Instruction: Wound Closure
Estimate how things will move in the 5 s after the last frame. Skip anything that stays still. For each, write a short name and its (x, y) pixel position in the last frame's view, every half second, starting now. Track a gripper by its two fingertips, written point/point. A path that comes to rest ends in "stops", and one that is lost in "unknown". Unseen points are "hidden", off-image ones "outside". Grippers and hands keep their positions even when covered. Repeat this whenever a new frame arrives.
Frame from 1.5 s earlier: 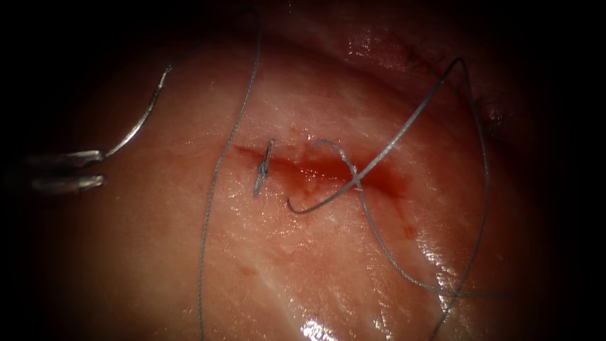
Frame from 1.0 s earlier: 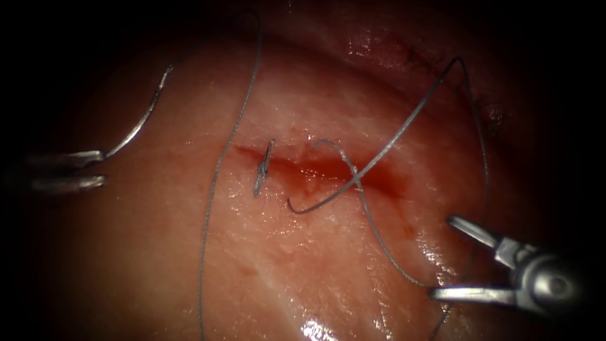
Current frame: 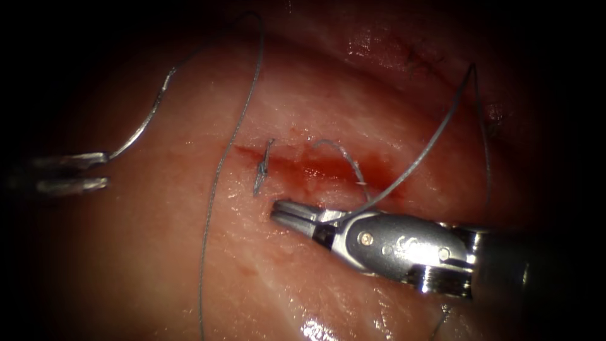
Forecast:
curved suture needle: (146, 118) (145, 118) (144, 118) (143, 118) (143, 118) (142, 114) (143, 105) (134, 99) stops
blue-gray suture thread: (356, 175) (353, 181) (350, 186) (350, 191) (343, 194) (334, 195) (348, 197) (342, 191) (341, 182) (343, 182) (345, 185)
left gripper: (107, 157)/(109, 183) (106, 157)/(108, 183) (105, 157)/(107, 183) (104, 157)/(105, 183) (104, 156)/(105, 182) (104, 152)/(106, 177) (107, 142)/(108, 165) (102, 132)/(103, 154) stops
right gripper: (276, 204)/(272, 215) outside outside outside outside (425, 296)/(398, 326) (508, 244)/(477, 298) (414, 241)/(381, 302) (330, 200)/(296, 264) (329, 201)/(294, 265) (348, 214)/(310, 279)

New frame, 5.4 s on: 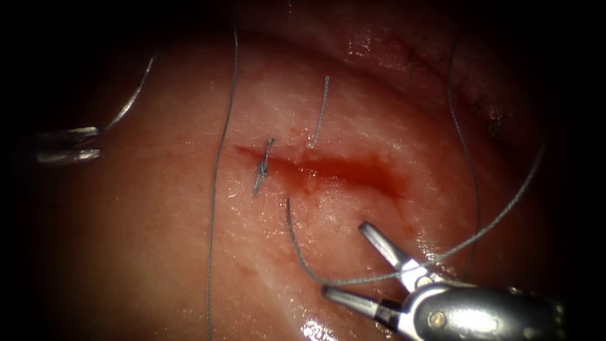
curved suture needle: (133, 97) (133, 97) (135, 99) (135, 99) (135, 99) (135, 99) (133, 99) (131, 99) (109, 92) hidden hidden
blue-gray suture thread: (347, 187) (338, 169) (338, 167) (336, 166) (335, 166) (334, 165) (331, 160) (328, 154) (318, 152) (313, 155) (312, 155)
left gripper: (99, 131)/(100, 153) (99, 131)/(100, 153) (102, 133)/(104, 154) (102, 133)/(104, 154) (102, 133)/(104, 155) (102, 133)/(104, 156) (100, 133)/(101, 155) (98, 132)/(99, 155) (81, 123)/(83, 145) outside outside
right gripper: (363, 224)/(323, 291) (455, 207)/(436, 268) (486, 157)/(454, 216) (364, 76)/(333, 115) (333, 89)/(318, 111) (310, 96)/(307, 104) (315, 76)/(312, 85) (321, 56)/(317, 65) (359, 45)/(333, 86) (397, 64)/(374, 108) (419, 77)/(398, 122)

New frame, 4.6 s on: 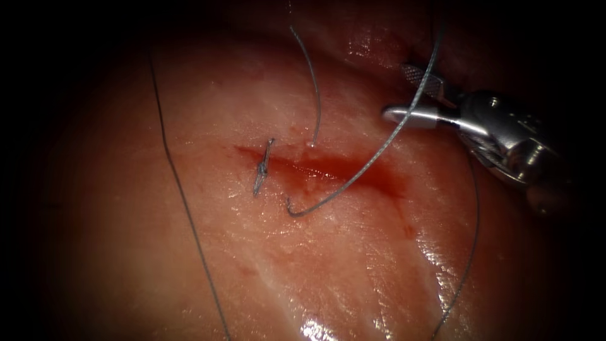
curved suture needle: hidden hidden (97, 113) (116, 151) (135, 189) stops
blue-gray suture thread: (312, 155) (312, 155) (312, 155) (312, 157) (312, 158) (312, 158) (308, 157) (307, 156) (307, 156) (302, 159) (295, 157)
left gripper: outside outside (53, 90)/(77, 229) (108, 83)/(128, 228) (180, 77)/(193, 225) (316, 69)/(317, 202) (433, 38)/(443, 149) (401, 11)/(411, 111) (392, 26)/(399, 102) (391, 62)/(393, 86) (314, 131)/(316, 145)
right gripper: (404, 68)/(383, 113) (422, 79)/(402, 124) (440, 91)/(421, 136) (439, 97)/(419, 144) (433, 103)/(412, 151) (425, 113)/(405, 161) (419, 124)/(398, 172) (415, 128)/(393, 176) (413, 129)/(390, 177) (407, 133)/(383, 181) (321, 169)/(294, 230)

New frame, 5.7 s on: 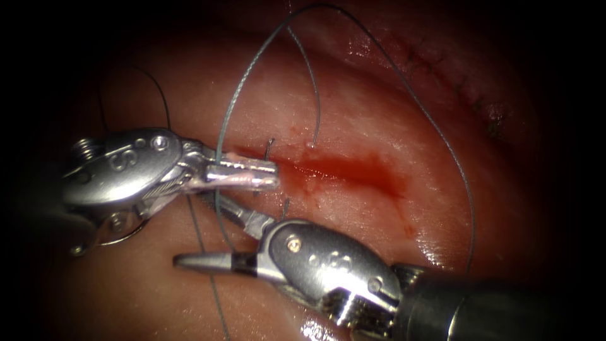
blue-gray suture thread: (291, 155) (291, 155) (290, 164) (289, 174) (289, 180) (287, 174) (290, 168) (296, 167) (300, 166) (303, 165) (308, 164)
left gripper: (276, 167)/(277, 183) (277, 160)/(278, 180) (248, 119)/(264, 147) (218, 78)/(249, 114) (190, 41)/(242, 87) (171, 19)/(264, 85) (172, 26)/(277, 74) (304, 57)/(306, 69) (344, 36)/(344, 47) (383, 14)/(383, 26) (370, 35)/(369, 46)
right gripper: (196, 188)/(173, 260) (193, 217)/(189, 227) (204, 232)/(200, 243) (215, 247)/(211, 258) (223, 260)/(219, 272) (221, 264)/(217, 277) (254, 254)/(245, 277) (305, 217)/(277, 285) (274, 210)/(259, 249) (244, 202)/(241, 213) (252, 172)/(238, 206)

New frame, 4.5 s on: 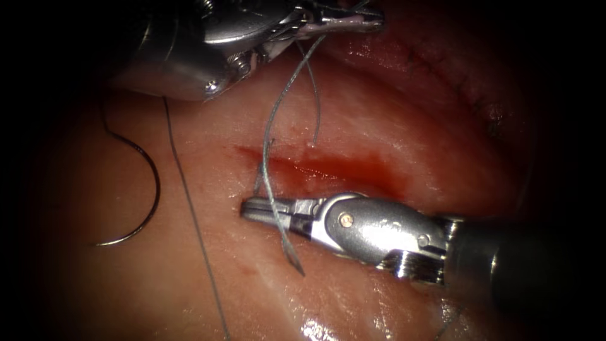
curved suture needle: (135, 189) (135, 189) (135, 189) (126, 191) (101, 197) (77, 203) (72, 205) stops
blue-gray suture thread: (303, 165) (308, 164) (314, 164) (317, 166) (317, 172) (317, 177) (313, 167) (307, 154) (308, 156) (319, 163) (326, 167)
left gripper: (383, 14)/(383, 26) (370, 35)/(369, 46) (356, 56)/(356, 66) (339, 88)/(339, 99) (316, 138)/(316, 149) (294, 187)/(294, 199) (328, 136)/(327, 149) (376, 59)/(374, 74) (355, 66)/(354, 78) (332, 92)/(330, 104) (294, 121)/(292, 132)
right gripper: (244, 202)/(241, 213) (252, 172)/(238, 206) (260, 141)/(234, 199) (271, 117)/(238, 186) (288, 102)/(251, 161) (304, 86)/(265, 137) (280, 102)/(242, 154) (245, 126)/(210, 181) (244, 132)/(208, 191) (272, 125)/(234, 185) (303, 122)/(262, 178)

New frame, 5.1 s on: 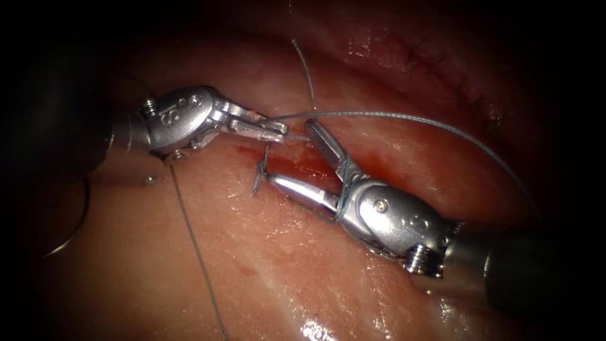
blue-gray suture thread: (327, 168) (327, 168) (327, 168) (326, 166) (326, 162) (327, 164) (328, 164) (325, 167) (320, 163) (318, 155) (317, 147)
left gripper: (286, 127)/(283, 138) (285, 128)/(282, 139) (285, 128)/(282, 139) (282, 125)/(279, 138) (271, 117)/(265, 134) (270, 124)/(268, 135) (267, 128)/(266, 139) (266, 148)/(265, 159) (287, 153)/(286, 165) (294, 146)/(294, 159) (299, 136)/(299, 149)
right gripper: (309, 122)/(268, 177) (310, 122)/(270, 179) (310, 122)/(270, 179) (311, 123)/(271, 180) (316, 126)/(276, 182) (317, 123)/(279, 178) (319, 115)/(285, 168) (311, 114)/(285, 147) (315, 97)/(274, 136) (310, 84)/(276, 116) (302, 73)/(281, 94)

